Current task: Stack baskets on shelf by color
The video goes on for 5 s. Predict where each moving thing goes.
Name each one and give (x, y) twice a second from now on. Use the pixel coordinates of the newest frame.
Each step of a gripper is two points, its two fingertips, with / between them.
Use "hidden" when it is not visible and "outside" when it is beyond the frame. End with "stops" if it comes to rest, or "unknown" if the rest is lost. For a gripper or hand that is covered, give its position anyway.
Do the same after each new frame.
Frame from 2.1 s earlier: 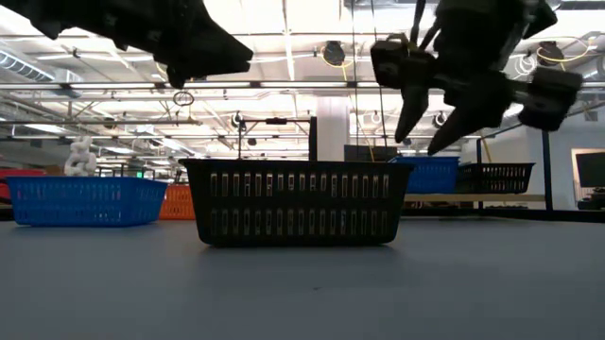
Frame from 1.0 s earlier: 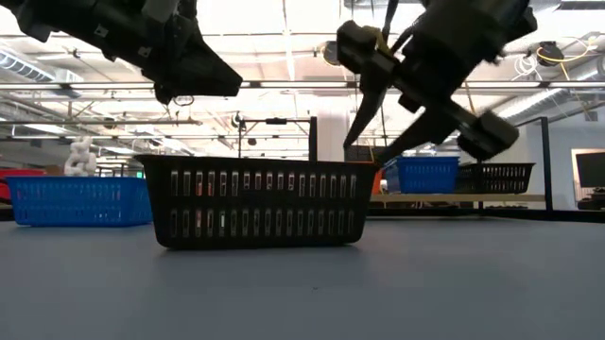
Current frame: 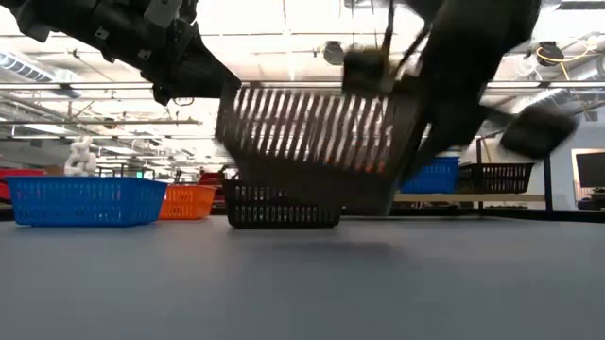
black plastic basket: (317, 148) (395, 38) (433, 87) (460, 117) (470, 130) (471, 137) (471, 143) (476, 146) (479, 148) (480, 151) (486, 159)
left gripper: (242, 82)/(235, 95) (242, 87)/(235, 99) (244, 91)/(236, 104) (245, 95)/(236, 107) (242, 100)/(233, 112) (237, 107)/(228, 119) (231, 114)/(222, 126) stops
right gripper: (392, 178)/(398, 186) (439, 19)/(448, 26) (459, 85)/(465, 91) (484, 118)/(490, 122) (495, 130)/(502, 132) (495, 136)/(502, 137) (495, 141)/(502, 142) (497, 144)/(504, 145) (496, 146)/(502, 147) (492, 148)/(497, 149) (485, 139)/(494, 144)

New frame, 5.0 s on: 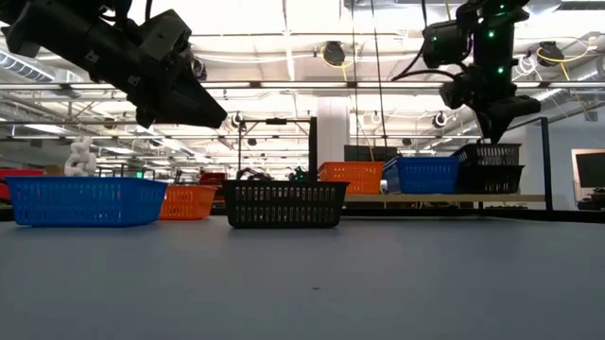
black plastic basket: (486, 159) (488, 162) (489, 165) (490, 176) stops
left gripper: (227, 114)/(218, 127) (226, 114)/(217, 127) (225, 114)/(217, 127) (228, 115)/(220, 127) (230, 113)/(222, 125) (231, 113)/(222, 125) (231, 113)/(222, 125) (231, 113)/(222, 125) (231, 113)/(222, 125) (231, 113)/(222, 125) (219, 89)/(212, 99)
right gripper: (485, 139)/(494, 144) (485, 141)/(493, 146) (484, 142)/(492, 149) (480, 142)/(488, 147) (479, 146)/(489, 150) (481, 154)/(491, 157) (481, 161)/(491, 163) (482, 169)/(491, 170) (476, 172)/(482, 173) (479, 142)/(486, 144) (371, 83)/(376, 93)

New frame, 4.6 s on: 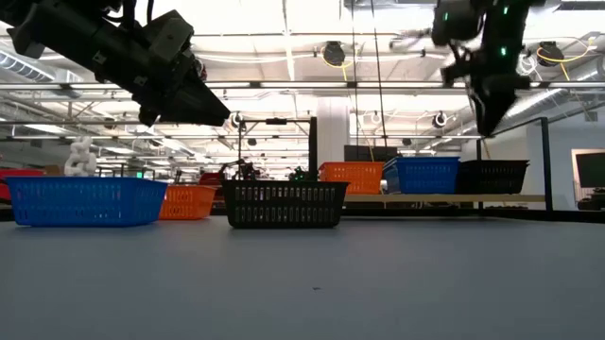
orange plastic basket: hidden hidden hidden hidden hidden hidden hidden hidden (109, 96) (301, 25) (357, 93)
left gripper: (231, 113)/(222, 125) (216, 82)/(210, 93) (189, 88)/(184, 100) (169, 121)/(162, 132) (171, 131)/(164, 141) (175, 135)/(167, 143) (172, 139)/(163, 146) (164, 134)/(155, 142) (148, 123)/(141, 130) (137, 114)/(129, 121) (138, 116)/(129, 122)
right gripper: (480, 134)/(487, 137) (344, 71)/(348, 82) (252, 42)/(256, 54) (247, 66)/(253, 76) (196, 41)/(205, 46) (44, 13)/(47, 25) (0, 119)/(0, 140) (35, 168)/(40, 189) (146, 94)/(160, 105) (318, 17)/(327, 18) (361, 91)/(367, 94)

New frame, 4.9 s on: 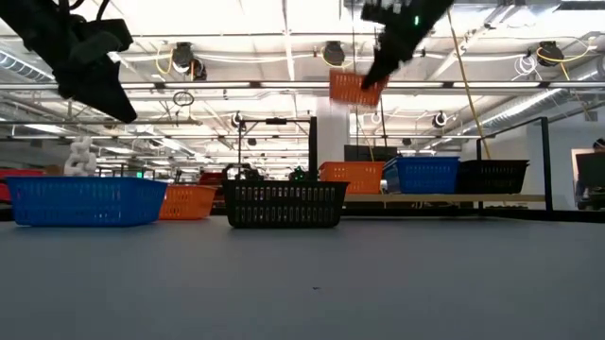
black plastic basket: (285, 204) (285, 204) (285, 204) (285, 204) (285, 204) (285, 204) (285, 195) (262, 194) (267, 161) (298, 101) (329, 42)
orange plastic basket: (357, 89) (357, 110) (357, 131) (356, 152) (356, 158) (355, 169) (355, 175) stops
left gripper: (137, 116)/(129, 123) (140, 114)/(131, 121) (142, 112)/(133, 120) (145, 110)/(135, 118) (145, 110)/(135, 118) (149, 105)/(140, 114) (156, 107)/(147, 115) (159, 111)/(150, 119) (161, 110)/(151, 118) (162, 108)/(153, 116) (163, 106)/(155, 115)
right gripper: (361, 87)/(367, 90) (363, 108)/(368, 111) (364, 129)/(369, 132) (366, 150)/(371, 153) (363, 144)/(368, 148) (343, 112)/(351, 117) (326, 144)/(342, 153) (319, 173)/(337, 185) (320, 143)/(334, 156) (325, 100)/(337, 110) (330, 58)/(340, 64)

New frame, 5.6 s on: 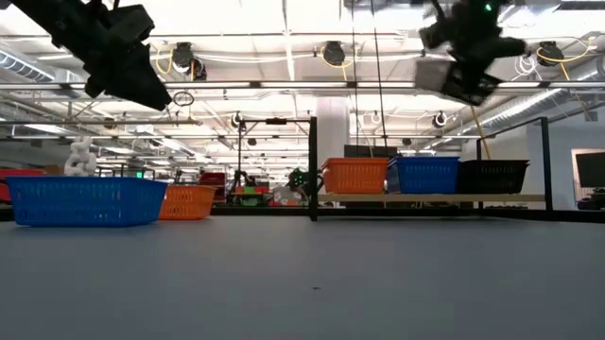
black plastic basket: (458, 81) (478, 129) (488, 154) (491, 165) (491, 171) stops
orange plastic basket: (180, 202) (180, 202) (180, 202) (180, 202) (180, 202) (180, 202) (180, 202) (180, 202) (180, 202) (180, 201) (195, 167)
left gripper: (172, 100)/(163, 110) (171, 104)/(161, 113) (171, 105)/(161, 114) (171, 106)/(161, 116) (170, 115)/(158, 123) (170, 118)/(158, 125) (169, 121)/(157, 127) (166, 126)/(153, 131) (166, 127)/(153, 132) (166, 128)/(152, 133) (158, 123)/(147, 127)
right gripper: (463, 88)/(470, 92) (489, 133)/(495, 136) (493, 150)/(502, 152) (477, 141)/(488, 145) (419, 90)/(426, 93) (320, 88)/(325, 97) (219, 122)/(223, 132) (187, 161)/(192, 164) (196, 186)/(203, 188) (195, 189)/(200, 192) (211, 158)/(217, 161)

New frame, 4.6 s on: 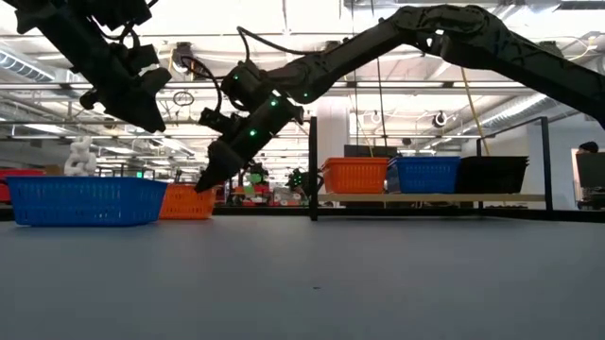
orange plastic basket: (180, 201) (198, 158) (217, 115) (296, 55) (348, 94) (361, 135) (363, 150) stops
left gripper: (165, 128)/(152, 133) (157, 121)/(145, 126) (148, 114)/(138, 119) (150, 97)/(142, 107) (154, 87)/(146, 98) (156, 77)/(148, 88) stops
right gripper: (195, 190)/(199, 193) (215, 150)/(221, 152) (236, 109)/(242, 112) (301, 45)/(307, 48) (336, 76)/(341, 78) (340, 100)/(344, 103) (342, 117)/(347, 119) (348, 132)/(353, 134) (353, 145)/(359, 147) (362, 146)/(367, 148) (368, 146)/(372, 148)

